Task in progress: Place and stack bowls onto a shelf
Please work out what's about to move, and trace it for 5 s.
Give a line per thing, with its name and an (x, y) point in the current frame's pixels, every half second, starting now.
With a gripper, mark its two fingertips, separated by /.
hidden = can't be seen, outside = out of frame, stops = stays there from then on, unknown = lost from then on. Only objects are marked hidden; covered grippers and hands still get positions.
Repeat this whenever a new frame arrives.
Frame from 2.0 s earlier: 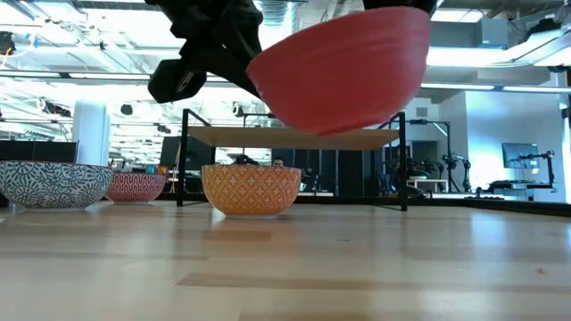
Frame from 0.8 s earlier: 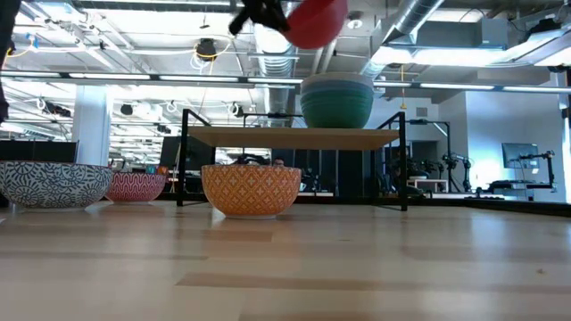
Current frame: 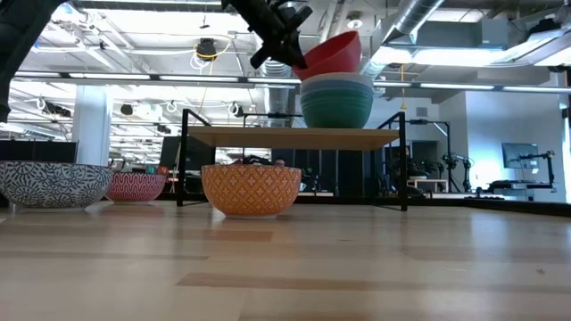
plain red bowl: (329, 60) (332, 84) (332, 84) (332, 84) (334, 79) stops
left gripper: (304, 70)/(308, 66) (288, 68)/(298, 59) (238, 54)/(250, 46) (195, 65)/(209, 58) (182, 69)/(196, 60) (179, 69)/(193, 58) (185, 64)/(199, 51) (200, 49)/(214, 32) (225, 65)/(242, 44) (225, 119)/(244, 104) (220, 174)/(241, 168)
right gripper: outside outside outside (302, 65)/(310, 71) (309, 59)/(316, 65) (321, 59)/(328, 65) (331, 64)/(340, 69) (340, 27)/(349, 38) (369, 6)/(377, 24) (409, 9)/(418, 31) (447, 16)/(457, 40)

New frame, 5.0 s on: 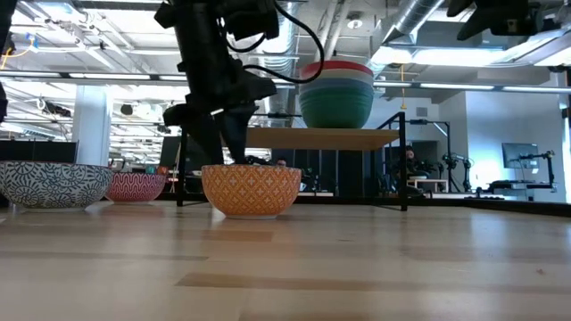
orange patterned bowl: (251, 191) (251, 191) (250, 191) (236, 114) (232, 78) (243, 100) (242, 118) stops
left gripper: (220, 173)/(242, 167) (214, 185)/(228, 181) (218, 185)/(224, 182) (207, 108)/(213, 105) (207, 71)/(213, 68) (225, 95)/(230, 92) (224, 112)/(229, 110) (221, 110)/(234, 109) outside outside outside
right gripper: (448, 15)/(458, 39) (434, 26)/(445, 47) (434, 28)/(443, 50) (434, 33)/(444, 53) (426, 36)/(437, 55) (406, 37)/(418, 55) (393, 48)/(409, 64) (376, 63)/(390, 78) (352, 37)/(363, 46) (329, 11)/(336, 14) outside

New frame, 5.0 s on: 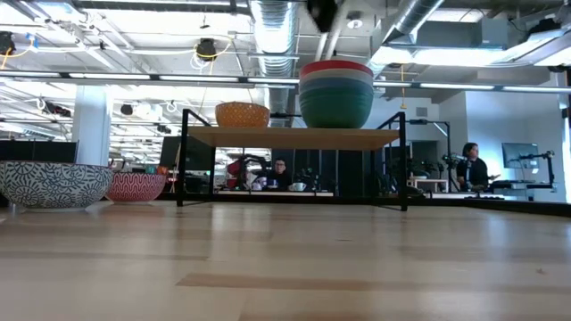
blue bowl with yellow interior: hidden hidden hidden hidden hidden (0, 198) (1, 184) (115, 103) (179, 81) (224, 78) (251, 80)
right gripper: outside outside (0, 45)/(0, 65) (0, 111)/(0, 128) (0, 167)/(4, 185) (0, 198)/(4, 214) (0, 179)/(1, 189) (136, 98)/(141, 107) (200, 78)/(205, 86) (238, 77)/(242, 82) (260, 79)/(264, 83)

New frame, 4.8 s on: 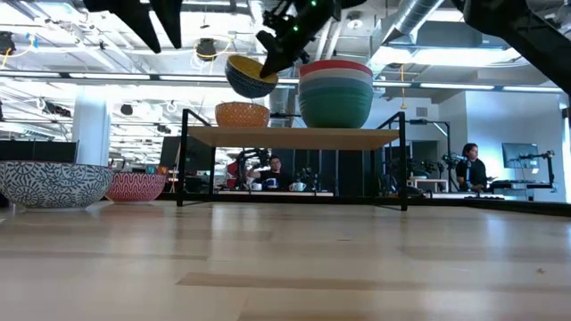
blue bowl with yellow interior: (251, 77) (250, 84) (250, 92) (250, 99) (251, 102) stops
left gripper: (159, 53)/(178, 48) (159, 57)/(179, 53) (159, 61)/(179, 57) (160, 64)/(179, 61) (159, 64)/(179, 61) (158, 64)/(178, 61) (151, 52)/(171, 47) (142, 48)/(161, 43) (135, 48)/(155, 45) stops
right gripper: (260, 76)/(264, 80) (260, 84)/(263, 88) (259, 92)/(263, 96) (258, 99)/(262, 103) (259, 101)/(263, 105) (259, 101)/(263, 105) (254, 94)/(263, 99) (237, 84)/(244, 89) (225, 86)/(232, 90) (231, 92)/(238, 96) (232, 92)/(240, 95)

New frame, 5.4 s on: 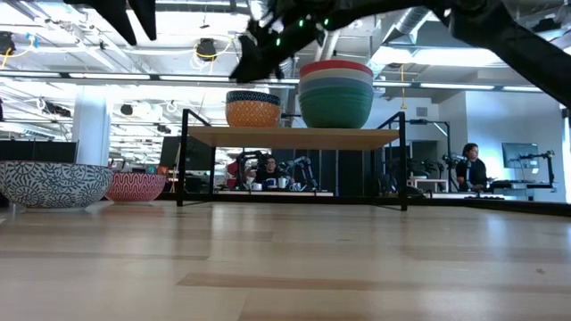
black-and-white floral bowl: (54, 185) (54, 185) (54, 185) (53, 185) (57, 178) (77, 148) (82, 134) (90, 178) (77, 179) (70, 185) (70, 185)
left gripper: (134, 45)/(153, 40) (105, 37)/(120, 30) (64, 104)/(76, 99) (32, 168)/(42, 163) (31, 172)/(38, 167) (20, 136)/(27, 131) (6, 124)/(15, 118) (17, 159)/(25, 154) (3, 163)/(12, 158) (5, 169)/(15, 165) (13, 155)/(27, 152)
right gripper: (229, 78)/(237, 82) (199, 24)/(207, 35) (185, 14)/(197, 31) (176, 11)/(191, 33) (182, 18)/(200, 40) (191, 47)/(213, 67) (162, 67)/(183, 92) (157, 105)/(185, 133) (178, 113)/(206, 139) (211, 110)/(239, 137) (231, 120)/(257, 139)

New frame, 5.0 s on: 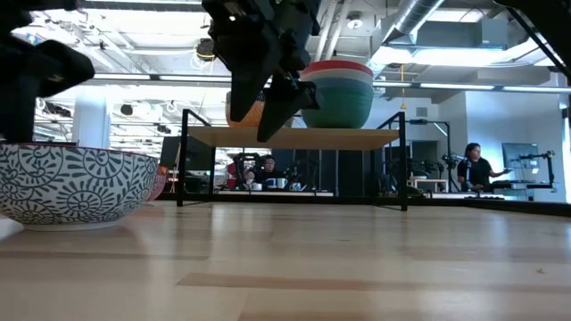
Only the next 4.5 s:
black-and-white floral bowl: (70, 185) (70, 185) (88, 179) (106, 172) (141, 147) (190, 82) (238, 48) (259, 78) (260, 84) (257, 93)
left gripper: (11, 159)/(25, 156) (52, 99)/(60, 96) (54, 99)/(64, 94) (55, 99)/(69, 91) (56, 100)/(71, 91) (61, 100)/(79, 91) (76, 100)/(99, 91) (84, 104)/(109, 96) (95, 106)/(122, 101) (104, 107)/(131, 100)
right gripper: (235, 121)/(260, 141) (174, 97)/(207, 120) (171, 134)/(194, 153) (168, 170)/(182, 186) (189, 159)/(197, 171) (227, 84)/(233, 92) (256, 52)/(261, 57) (273, 76)/(278, 80) (272, 79)/(278, 83) (264, 81)/(274, 84)

